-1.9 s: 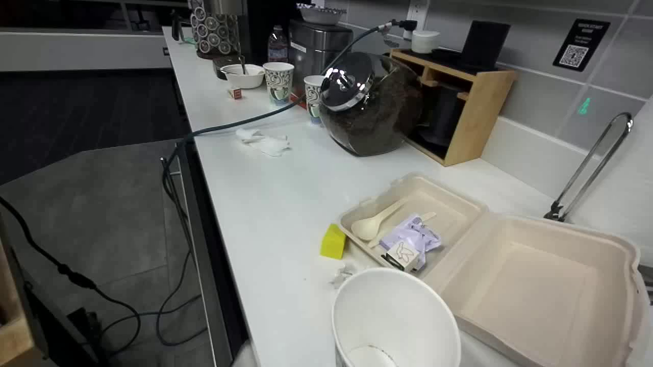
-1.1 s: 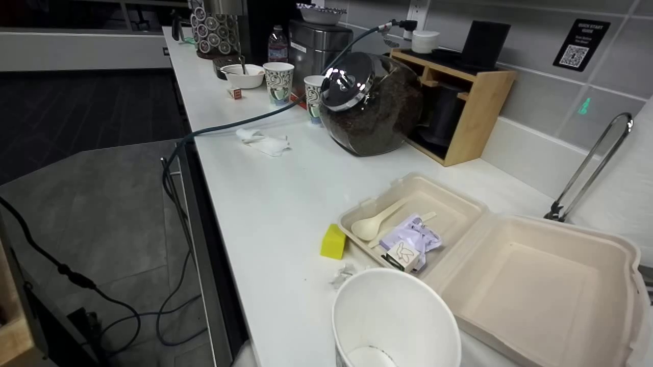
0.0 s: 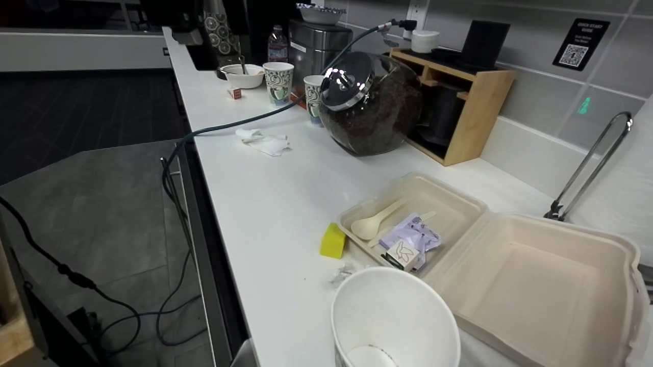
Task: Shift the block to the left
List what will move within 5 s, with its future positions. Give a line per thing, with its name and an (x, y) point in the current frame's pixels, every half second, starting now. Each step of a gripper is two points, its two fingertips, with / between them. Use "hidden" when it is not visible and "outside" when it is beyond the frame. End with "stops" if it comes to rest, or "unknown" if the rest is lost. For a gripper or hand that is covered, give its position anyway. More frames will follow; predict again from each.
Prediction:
wooden block with letter K: (401, 258) (401, 258) (401, 258) (401, 258) (401, 258) (401, 258) (401, 258) hidden hidden hidden (411, 194)
beige clamshell food container: (490, 270) (490, 270) (490, 270) (490, 270) (490, 270) (490, 270) (490, 270) (490, 270) (491, 270) (496, 273) (502, 274)
gripper: (209, 69)/(239, 37) (239, 72)/(271, 40) (337, 126)/(363, 89) (359, 178)/(358, 126) (399, 165)/(375, 121) (425, 226)/(375, 189) (437, 248)/(382, 208) (423, 244)/(374, 209) (423, 269)/(381, 232) (422, 272)/(395, 248) (426, 244)/(405, 228)

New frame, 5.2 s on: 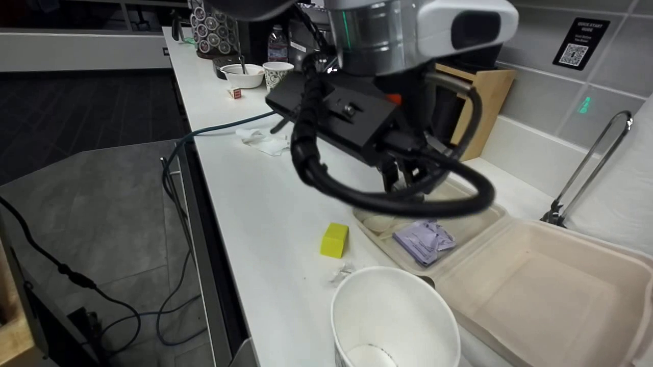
wooden block with letter K: (411, 194) (310, 118) (240, 79) (230, 58) (201, 38) (206, 41) (224, 52) (236, 61) (236, 66) (235, 70) (234, 75)
gripper: (416, 207)/(394, 194) (322, 127)/(301, 121) (242, 84)/(219, 80) (246, 61)/(225, 61) (207, 33)/(190, 35) (217, 46)/(205, 51) (248, 51)/(239, 57) (242, 64)/(234, 70) (250, 79)/(242, 85) (246, 73)/(239, 79) (241, 74)/(233, 79)

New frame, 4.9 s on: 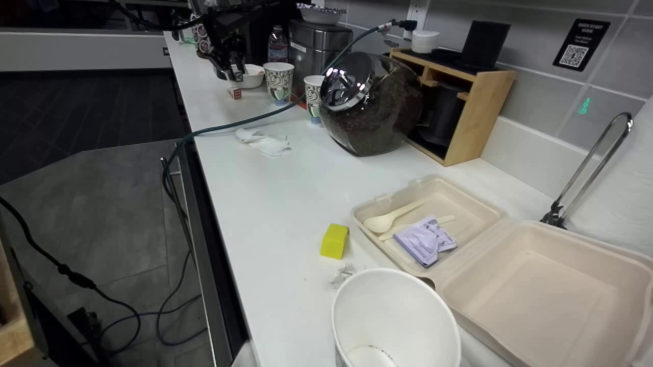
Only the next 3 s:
gripper: (242, 73)/(234, 79) (241, 75)/(233, 81) (240, 78)/(232, 84) (238, 79)/(230, 85) (244, 69)/(226, 82) (221, 52)/(204, 66) (197, 33)/(171, 49)

